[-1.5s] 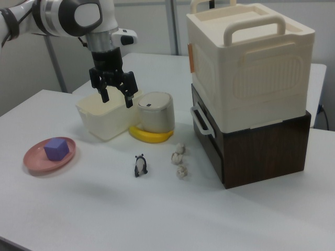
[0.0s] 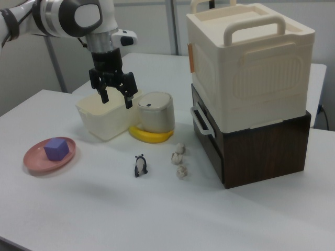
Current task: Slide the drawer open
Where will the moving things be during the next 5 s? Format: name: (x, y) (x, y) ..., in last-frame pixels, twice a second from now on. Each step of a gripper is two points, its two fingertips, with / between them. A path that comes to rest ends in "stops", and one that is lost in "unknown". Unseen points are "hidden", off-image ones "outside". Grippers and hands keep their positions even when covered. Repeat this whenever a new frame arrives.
gripper: (129, 107)/(107, 103) (129, 107)/(107, 103) (147, 110)/(121, 110) (178, 117)/(154, 120) (199, 127)/(177, 133) (201, 118)/(181, 125) (203, 108)/(184, 117) (197, 114)/(180, 125) (197, 117)/(183, 126) (198, 119)/(189, 125) (187, 120)/(179, 125)

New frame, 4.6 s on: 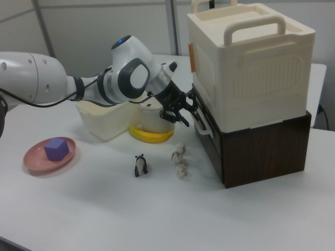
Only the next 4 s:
wooden drawer with white handle: (239, 118) (233, 119) (227, 120) (222, 120) (222, 120) (221, 120) (218, 121) (214, 122) (209, 123)
gripper: (197, 119)/(189, 125) (176, 119)/(169, 123) (134, 114)/(126, 117) (124, 112)/(116, 115) (161, 113)/(152, 116) (180, 120)/(172, 124) (182, 123)/(176, 126) (179, 123)/(173, 126) (157, 123)/(152, 125)

